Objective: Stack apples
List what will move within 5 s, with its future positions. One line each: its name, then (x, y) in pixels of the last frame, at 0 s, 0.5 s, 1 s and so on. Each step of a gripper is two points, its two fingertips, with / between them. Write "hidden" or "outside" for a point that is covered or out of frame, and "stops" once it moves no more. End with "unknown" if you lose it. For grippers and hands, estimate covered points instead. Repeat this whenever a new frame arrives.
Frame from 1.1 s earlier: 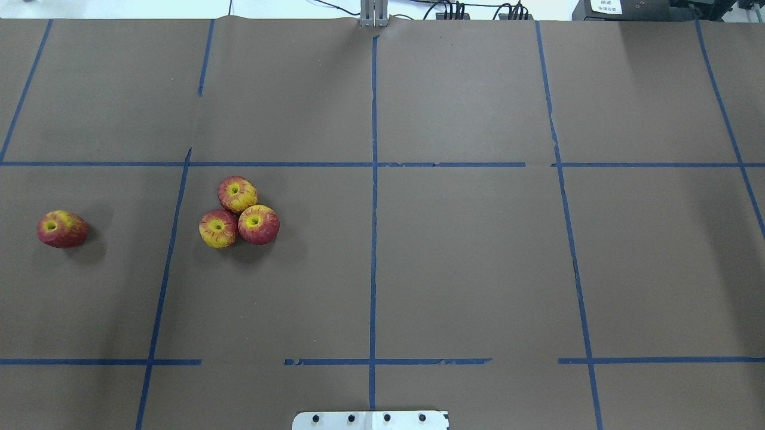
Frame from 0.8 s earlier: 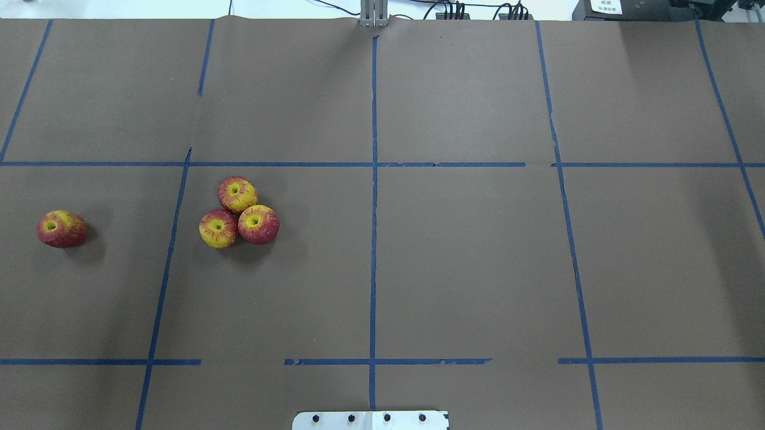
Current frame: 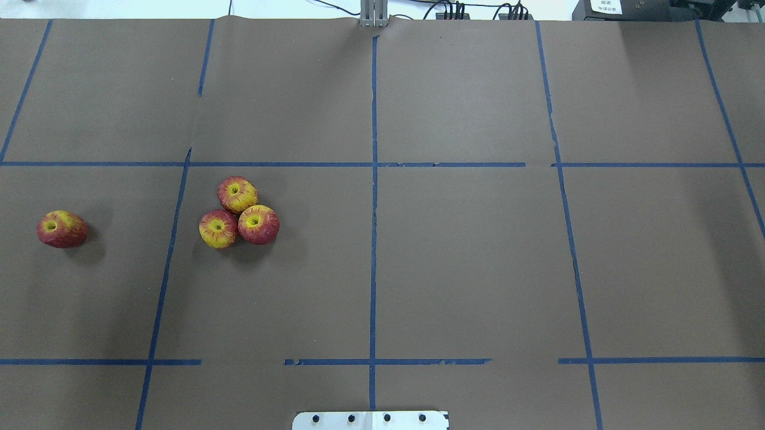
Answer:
red-yellow apple: (62, 228) (62, 228) (62, 228) (62, 228) (62, 228) (63, 228) (71, 227) (122, 212) (208, 200) (223, 202) (223, 203)
robot's left gripper: outside outside (5, 199)/(50, 200) (32, 215)/(74, 216) (39, 225)/(80, 226) (50, 231)/(81, 232) (62, 227)/(94, 228) (124, 200)/(160, 192) (198, 209)/(232, 196) (211, 211)/(244, 196) (209, 213)/(242, 197)

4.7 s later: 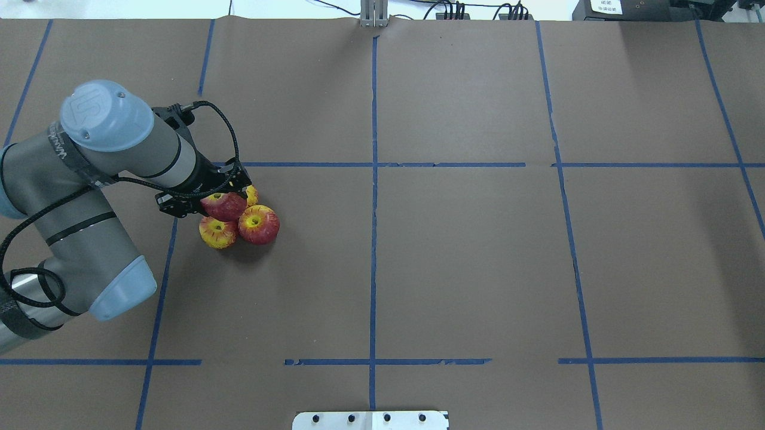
robot's left gripper: (210, 212)/(243, 196) (209, 213)/(241, 197) (208, 214)/(240, 197) (207, 214)/(239, 198) (203, 216)/(240, 196) (196, 210)/(239, 187) (132, 154)/(179, 134) outside/(22, 128) outside outside outside

